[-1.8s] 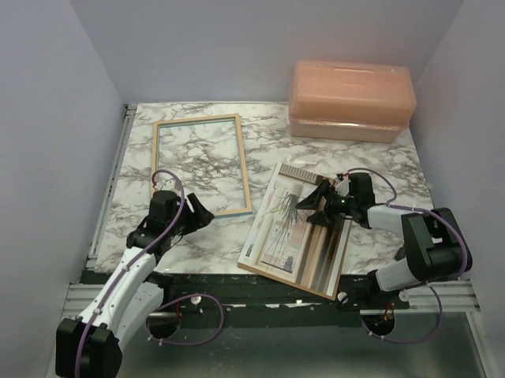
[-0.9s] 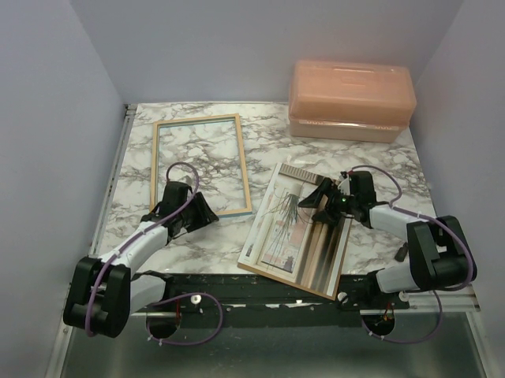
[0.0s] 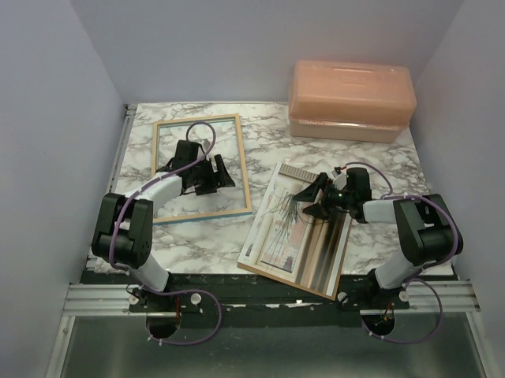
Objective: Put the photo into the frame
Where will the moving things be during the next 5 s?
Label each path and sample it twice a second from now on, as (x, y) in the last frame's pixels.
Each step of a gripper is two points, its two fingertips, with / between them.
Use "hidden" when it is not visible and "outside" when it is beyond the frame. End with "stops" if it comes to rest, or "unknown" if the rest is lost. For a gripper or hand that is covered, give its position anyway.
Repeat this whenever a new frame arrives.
clear plastic sheet: (298, 228) (298, 228) (298, 228) (298, 228) (298, 228) (298, 228) (298, 227) (296, 214) (310, 167) (331, 137) (336, 131)
robot's left gripper: (217, 189)/(234, 183) (225, 188)/(238, 184) (210, 192)/(223, 189) (202, 195)/(216, 192) (200, 196)/(214, 194) (200, 196)/(214, 194) (200, 190)/(219, 188) (199, 188)/(224, 185) (222, 183)/(247, 181) (238, 189)/(253, 189) (241, 193)/(242, 193)
robot's right gripper: (294, 199)/(304, 211) (294, 199)/(304, 211) (281, 194)/(293, 204) (269, 193)/(284, 203) (268, 191)/(280, 202) (270, 202)/(273, 207) (270, 204)/(270, 204) (278, 191)/(278, 191) (310, 168)/(310, 168) (338, 165)/(338, 165) (341, 165)/(341, 165)

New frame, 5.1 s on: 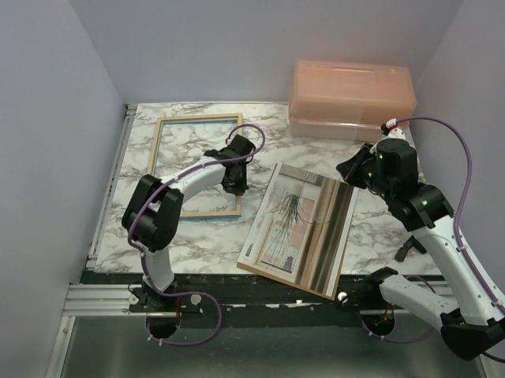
wooden picture frame: (195, 165) (212, 176) (233, 190) (256, 193) (256, 195) (256, 195) (256, 195) (261, 195) (272, 204) (275, 208) (275, 208)
clear plastic sheet: (336, 131) (341, 123) (363, 113) (363, 112) (356, 114) (337, 119) (330, 120) (326, 122) (315, 129) (291, 149) (278, 160)
robot's left gripper: (240, 193)/(241, 193) (251, 210)/(252, 210) (275, 228)/(276, 228) (295, 230)/(309, 230) (270, 214)/(291, 211) (202, 195)/(225, 189) (193, 211)/(212, 209) (209, 220)/(213, 219) (221, 231)/(225, 231) (218, 233)/(233, 232) (211, 217)/(233, 214)
robot's right gripper: (341, 165)/(341, 165) (343, 160)/(343, 160) (355, 149)/(355, 149) (356, 151)/(356, 151) (349, 154)/(350, 154) (330, 157)/(331, 157) (323, 159)/(323, 159) (322, 159)/(322, 159) (313, 162)/(313, 162) (302, 170)/(303, 170) (295, 171)/(295, 171)

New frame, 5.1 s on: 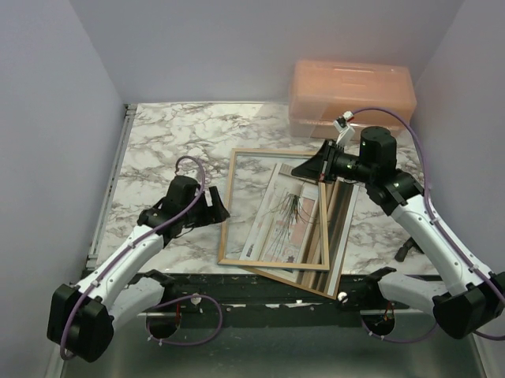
clear plastic sheet: (276, 161) (276, 185) (275, 205) (274, 208) (273, 207) (274, 200) (277, 183) (275, 178) (273, 178) (272, 183) (272, 188)
robot's left gripper: (207, 218)/(229, 214) (194, 217)/(214, 211) (198, 217)/(216, 210) (200, 220)/(217, 211) (203, 219)/(219, 210) (203, 215)/(220, 207) (210, 217)/(226, 211) (216, 228)/(226, 224) stops
robot's right gripper: (293, 171)/(293, 171) (288, 179)/(288, 179) (290, 212)/(291, 212) (287, 216)/(291, 218) (279, 209)/(282, 213) (282, 201)/(282, 201) (294, 182)/(295, 182) (298, 175)/(299, 175) (294, 175)/(294, 175) (292, 178)/(293, 178) (294, 188)/(294, 188)

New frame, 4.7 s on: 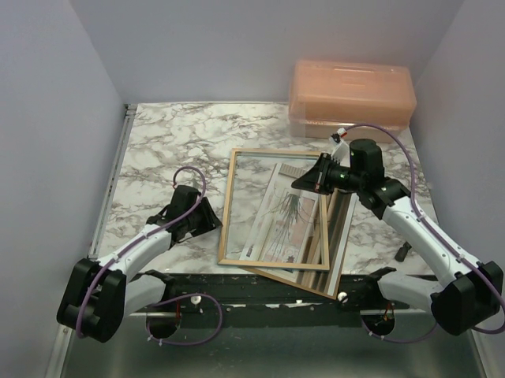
clear plastic sheet: (272, 186) (272, 189) (272, 193) (273, 195) (274, 195) (274, 194) (271, 193) (271, 193) (273, 195) stops
robot's right gripper: (293, 184)/(293, 184) (293, 190)/(293, 191) (291, 191)/(291, 191) (293, 195)/(293, 195) (295, 191)/(295, 191) (294, 190)/(294, 190) (291, 189)/(291, 189) (291, 188)/(291, 188) (293, 192)/(293, 192) (295, 194)/(295, 194) (298, 197)/(298, 197)

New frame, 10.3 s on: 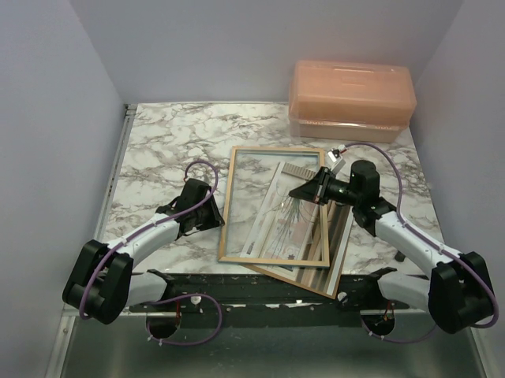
wooden picture frame: (275, 206) (275, 206) (274, 205) (274, 205) (274, 205) (274, 205) (274, 205) (274, 205) (268, 204) (262, 203) (250, 202)
clear plastic sheet: (273, 197) (275, 201) (275, 203) (274, 204) (274, 205) (274, 205) (274, 205) (274, 205) (268, 204) (262, 203) (250, 202)
robot's left gripper: (218, 223)/(223, 222) (219, 223)/(223, 222) (219, 223)/(223, 222) (219, 223)/(223, 222) (219, 223)/(223, 222) (219, 223)/(223, 222) (220, 223)/(224, 222) (220, 222)/(224, 221) (216, 222)/(234, 219) (218, 213)/(239, 212) (219, 215)/(239, 213)
robot's right gripper: (290, 193)/(290, 193) (296, 198)/(296, 198) (301, 208)/(302, 209) (300, 210)/(301, 211) (292, 212)/(305, 216) (291, 207)/(309, 212) (295, 207)/(316, 213) (303, 203)/(326, 208) (305, 212)/(328, 217) (296, 209)/(314, 215) (279, 210)/(296, 216)

